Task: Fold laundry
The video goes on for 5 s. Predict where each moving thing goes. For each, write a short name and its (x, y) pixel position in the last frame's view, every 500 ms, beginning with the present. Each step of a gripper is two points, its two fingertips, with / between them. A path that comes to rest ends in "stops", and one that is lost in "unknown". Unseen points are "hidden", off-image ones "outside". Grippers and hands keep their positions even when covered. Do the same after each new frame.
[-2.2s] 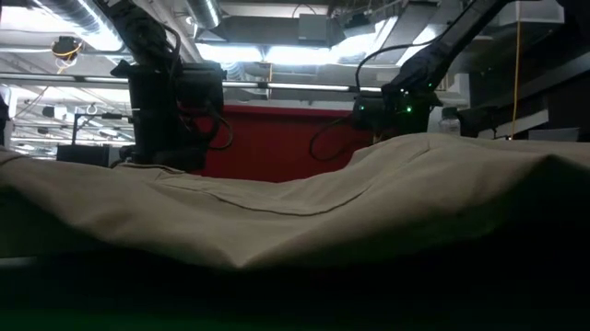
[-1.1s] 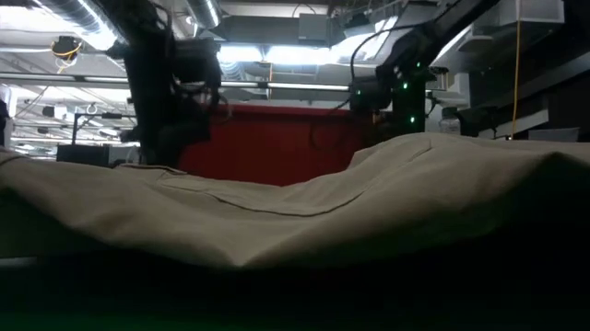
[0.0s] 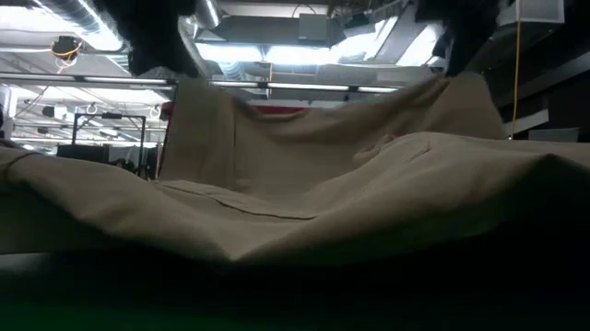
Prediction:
beige shorts: (306, 180) (308, 145) (305, 142) (297, 137) (295, 143) (300, 188) (300, 192) (300, 195) (306, 207) (313, 215) (319, 221)
robot's left gripper: (197, 77)/(197, 77) (126, 19)/(126, 19) (1, 33)/(1, 33) outside outside outside outside outside (31, 56)/(25, 41) outside outside
robot's right gripper: (452, 73)/(452, 73) (568, 2)/(568, 3) outside outside outside outside outside outside outside outside outside

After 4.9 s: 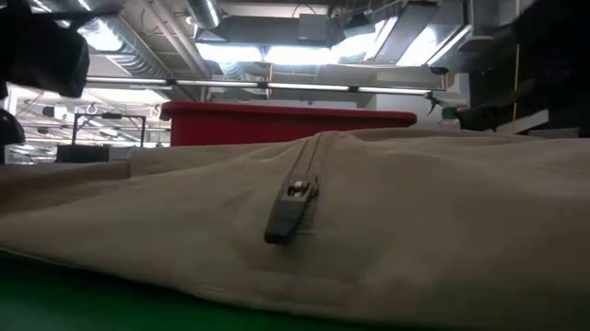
beige shorts: (318, 221) (323, 221) (323, 221) (324, 221) (327, 221) stops
robot's left gripper: outside outside (8, 206)/outside (9, 205)/outside (10, 205)/outside (10, 204)/(0, 187) (10, 204)/(0, 187) (11, 204)/(1, 186) (15, 202)/(5, 184) stops
robot's right gripper: outside outside outside outside outside outside outside (588, 100)/(587, 100) outside outside outside

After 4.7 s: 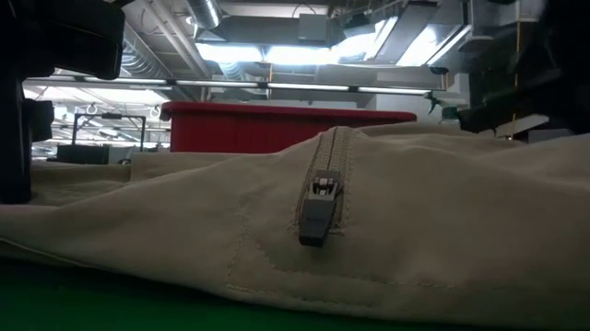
beige shorts: (329, 221) (330, 219) (330, 218) (335, 211) (339, 204) (323, 177) (266, 162) (147, 164) (124, 155) (120, 156) (117, 162)
robot's left gripper: (15, 202)/(5, 184) (16, 202)/(7, 184) (16, 202)/(7, 184) (28, 200)/(20, 183) (28, 200)/(21, 183) (37, 159)/(33, 140) (25, 48)/(24, 47) outside outside outside outside
robot's right gripper: outside outside outside outside (545, 123)/(543, 123) (414, 29)/(413, 29) outside (184, 38)/(184, 38) (171, 106)/(172, 105) (179, 107)/(180, 106) (186, 114)/(189, 112)

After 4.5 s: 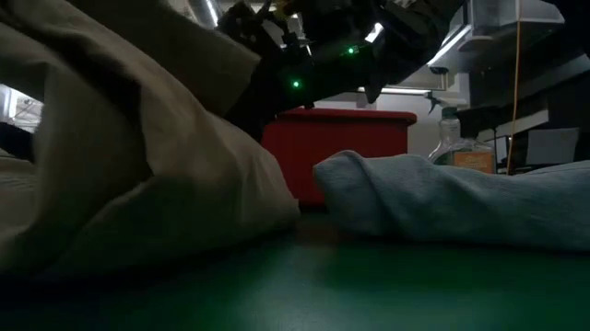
beige shorts: (120, 156) (117, 162) (115, 167) (112, 172) (112, 172) (112, 172) (112, 172) (111, 174) (110, 176) (109, 177) (102, 182)
robot's left gripper: outside outside outside outside outside (169, 30)/(182, 1) (169, 37)/(183, 10) (163, 96)/(174, 80) (128, 98)/(130, 95) (17, 89)/(18, 89) outside
robot's right gripper: (179, 107)/(180, 106) (186, 114)/(189, 112) (188, 122)/(201, 111) (187, 124)/(201, 112) (195, 146)/(206, 132) stops

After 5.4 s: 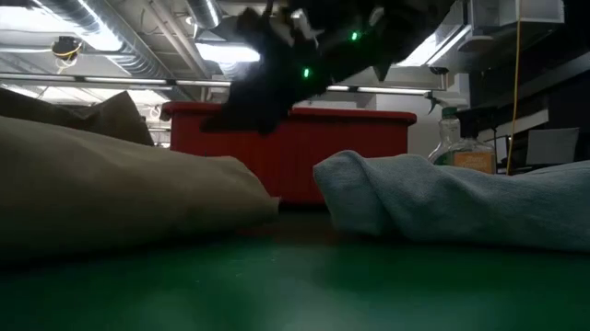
robot's left gripper: outside outside outside (78, 55)/(86, 48) (118, 145)/(118, 145) (126, 147)/(126, 147) (98, 116)/(98, 116) outside outside outside outside
robot's right gripper: (201, 118)/(213, 109) (161, 48)/(161, 58) (207, 122)/(196, 127) (227, 144)/(214, 149) (231, 151)/(218, 155) (242, 231)/(230, 229) (245, 234)/(232, 231) (244, 233)/(232, 231) (237, 229)/(226, 227) (233, 224)/(222, 223) (210, 154)/(204, 164)

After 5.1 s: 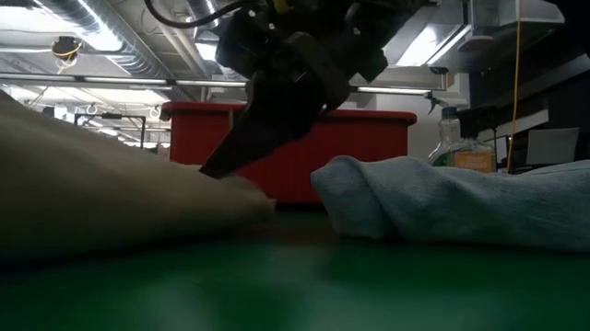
beige shorts: (90, 193) (78, 194) (74, 196) (74, 196) (74, 196) (74, 196) (76, 198) (87, 203) (99, 208) (103, 210) (103, 210)
folded light blue jeans: (462, 202) (462, 202) (462, 202) (462, 202) (462, 202) (462, 202) (463, 202) (472, 202) (480, 202) (488, 202) (496, 203)
robot's right gripper: (208, 151)/(201, 161) (202, 152)/(198, 159) (202, 150)/(198, 158) (186, 132)/(185, 142) (188, 152)/(191, 157) (228, 215)/(229, 206) (225, 163)/(223, 167) (210, 197)/(216, 190) (260, 218)/(256, 207) (284, 159)/(276, 155) (299, 132)/(278, 144)

